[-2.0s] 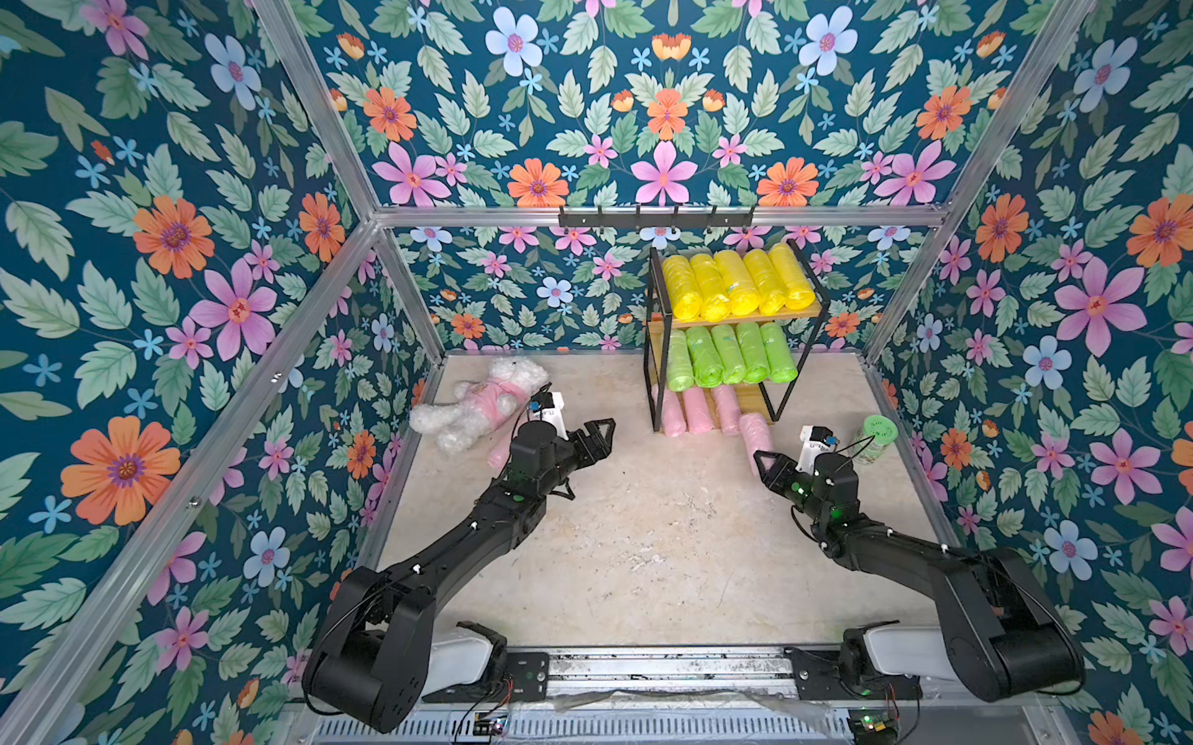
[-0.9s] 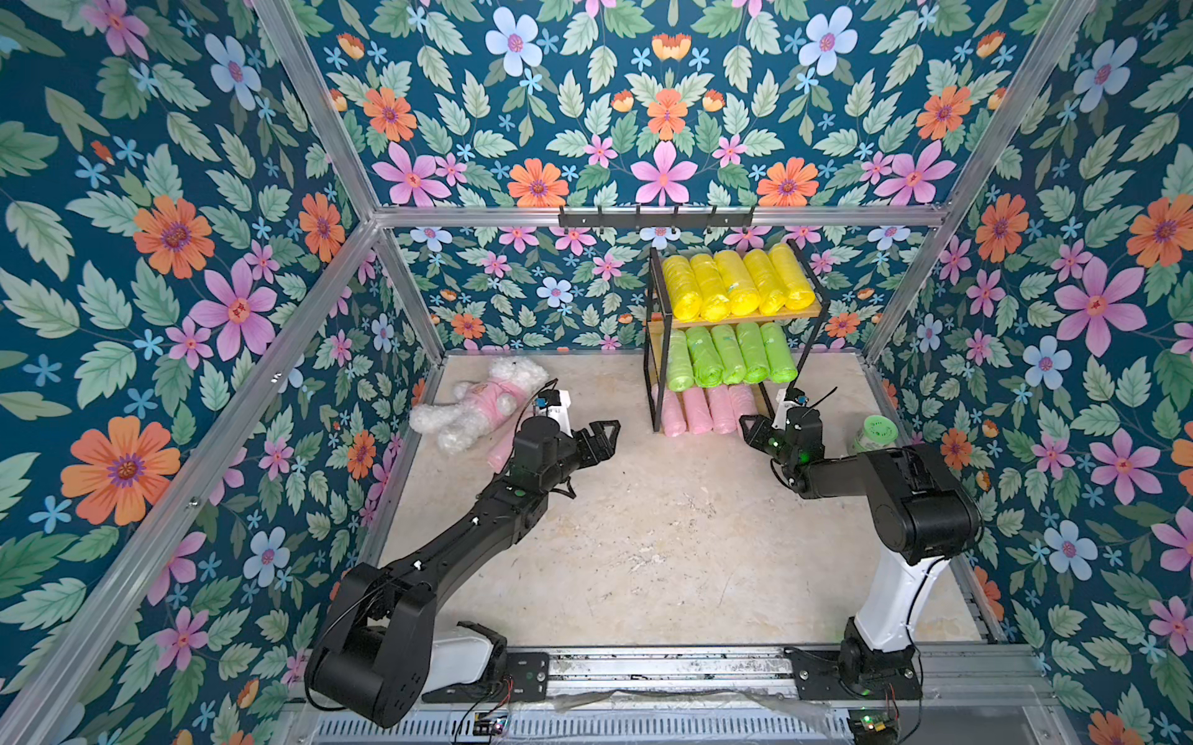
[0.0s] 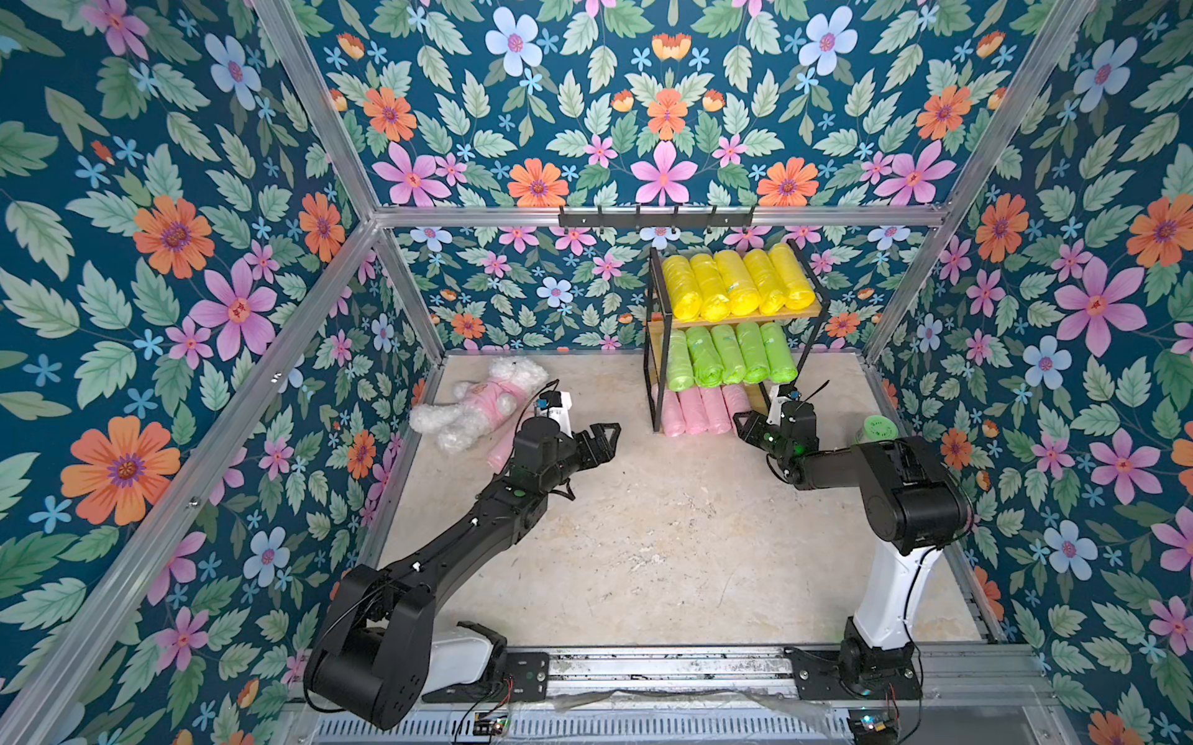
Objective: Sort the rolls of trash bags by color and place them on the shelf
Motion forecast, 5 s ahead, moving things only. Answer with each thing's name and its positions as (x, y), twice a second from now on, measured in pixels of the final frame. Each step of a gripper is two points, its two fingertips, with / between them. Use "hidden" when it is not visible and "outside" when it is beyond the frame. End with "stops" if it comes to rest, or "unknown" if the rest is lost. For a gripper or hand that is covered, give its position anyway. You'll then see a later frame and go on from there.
robot's left gripper: (590, 436)/(619, 427) (586, 438)/(617, 431) (583, 441)/(615, 434) (583, 441)/(615, 434) (584, 443)/(615, 435) (585, 443)/(617, 435) (586, 443)/(617, 436) (580, 444)/(613, 437) (563, 445)/(596, 435) (515, 437)/(556, 428) (497, 441)/(536, 446)
robot's right gripper: (736, 416)/(749, 421) (739, 414)/(758, 424) (749, 427)/(771, 441) (749, 421)/(770, 439) (747, 421)/(761, 433) (741, 422)/(751, 429) (743, 412)/(758, 423) (750, 427)/(768, 440) (744, 416)/(756, 426) (747, 421)/(765, 433) (750, 424)/(768, 435)

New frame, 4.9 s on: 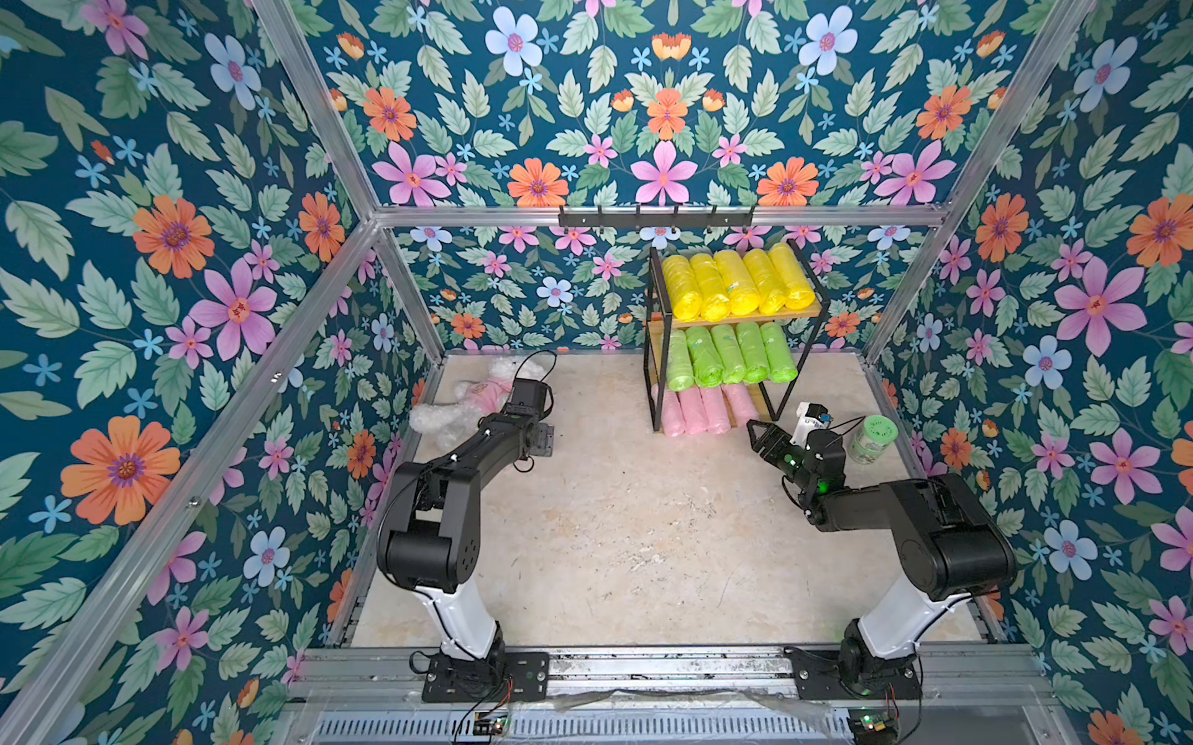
pink trash bag roll: hidden hidden hidden (538, 449) (535, 449) (542, 469) (544, 467) (593, 450) (630, 438) (638, 433) (651, 439)
robot's left gripper: (498, 437)/(538, 441) (522, 450)/(557, 458) (514, 449)/(555, 450) (510, 443)/(548, 432) (517, 434)/(542, 424) (524, 454)/(544, 442) (532, 447)/(545, 440) (581, 427)/(593, 419) (615, 422)/(624, 412) stops
robot's right gripper: (750, 423)/(768, 434) (749, 426)/(768, 437) (748, 428)/(766, 439) (747, 431)/(764, 443) (747, 438)/(763, 450) (738, 434)/(752, 445) (728, 440)/(743, 450) (673, 458)/(688, 460) (654, 452)/(669, 457) (641, 447)/(651, 452) (641, 448)/(646, 451)

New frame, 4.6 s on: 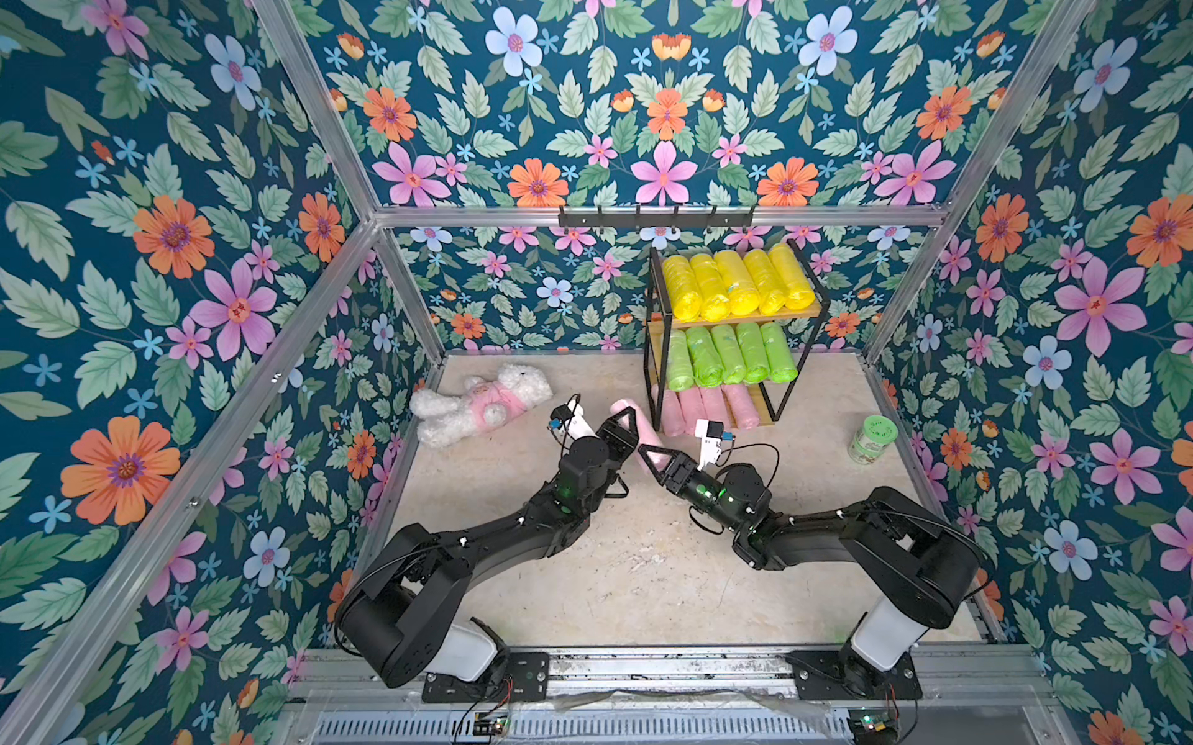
pink trash bag roll: (639, 432) (653, 439) (667, 447) (722, 445) (769, 426) (770, 413) stops
robot's left gripper: (623, 419)/(631, 410) (623, 421)/(630, 412) (608, 432)/(629, 414) (590, 432)/(627, 425) (606, 432)/(643, 430) (615, 430)/(651, 430) stops
robot's right gripper: (641, 448)/(649, 454) (642, 447)/(646, 451) (658, 447)/(663, 450) (714, 473)/(722, 476) (772, 435)/(781, 441) (765, 418)/(774, 423) (761, 421)/(770, 427) (758, 419)/(768, 425) (759, 415)/(770, 423) (764, 414)/(780, 426) (770, 430)/(786, 443)

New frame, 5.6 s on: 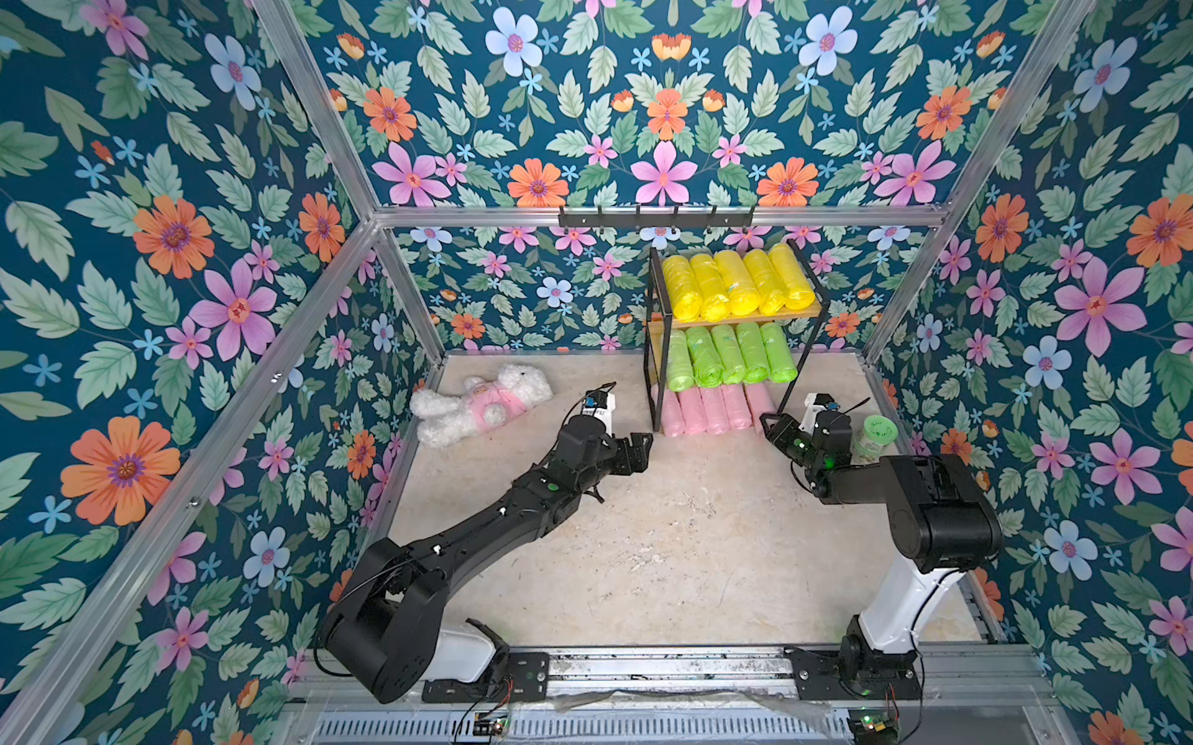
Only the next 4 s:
robot's left gripper: (616, 437)/(651, 438) (610, 437)/(647, 437) (571, 430)/(609, 427) (491, 431)/(540, 425) (473, 451)/(519, 447) stops
robot's right gripper: (763, 417)/(773, 426) (760, 407)/(771, 417) (780, 400)/(799, 410) (811, 426)/(854, 441) (829, 459)/(875, 477) (831, 459)/(876, 476) (831, 451)/(875, 466) (827, 450)/(871, 464) unknown

